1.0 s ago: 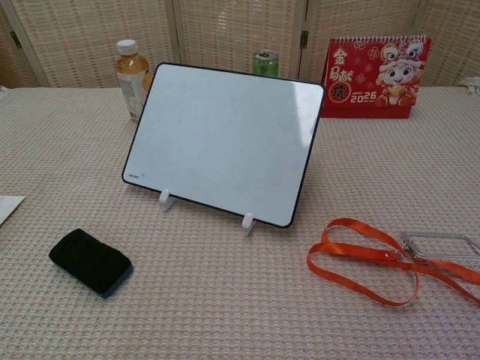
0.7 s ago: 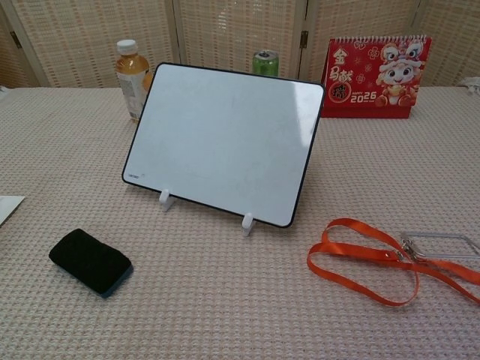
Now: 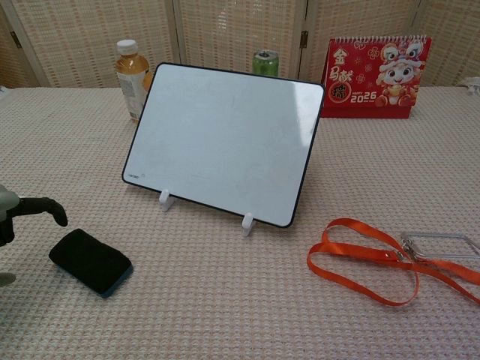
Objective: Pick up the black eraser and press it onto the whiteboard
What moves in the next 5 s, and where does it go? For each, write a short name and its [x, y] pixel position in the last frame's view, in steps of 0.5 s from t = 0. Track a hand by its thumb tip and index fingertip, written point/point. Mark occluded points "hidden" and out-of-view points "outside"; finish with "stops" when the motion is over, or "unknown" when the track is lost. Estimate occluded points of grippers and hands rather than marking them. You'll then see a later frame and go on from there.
black eraser: [91, 263] [91, 263] [91, 263] [91, 259] [102, 220] [144, 158] [181, 135] [191, 137] [195, 132] stops
silver robot hand: [13, 277]/[64, 223] [55, 274]/[96, 234] [68, 272]/[108, 235] [72, 268]/[101, 240] [84, 230]/[106, 201] [131, 170]/[142, 139] [171, 147]/[178, 118] [181, 149]/[188, 121] [183, 144]/[194, 114] [186, 148]/[200, 108] [176, 152]/[191, 96]

